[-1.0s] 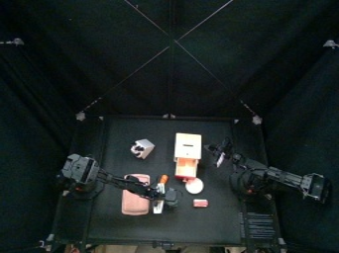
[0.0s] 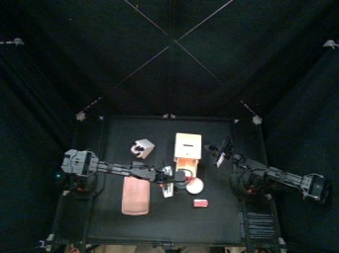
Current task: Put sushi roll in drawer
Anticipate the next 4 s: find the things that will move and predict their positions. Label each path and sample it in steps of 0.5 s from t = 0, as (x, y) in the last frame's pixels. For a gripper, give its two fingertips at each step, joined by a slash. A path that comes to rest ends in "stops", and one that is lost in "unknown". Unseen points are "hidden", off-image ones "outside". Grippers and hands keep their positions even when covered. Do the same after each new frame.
robot's left gripper: (176, 181)/(177, 192) (182, 169)/(182, 180) (184, 159)/(184, 169) (186, 161)/(185, 172) (185, 160)/(184, 170) (185, 161)/(184, 171) (185, 160)/(184, 171) stops

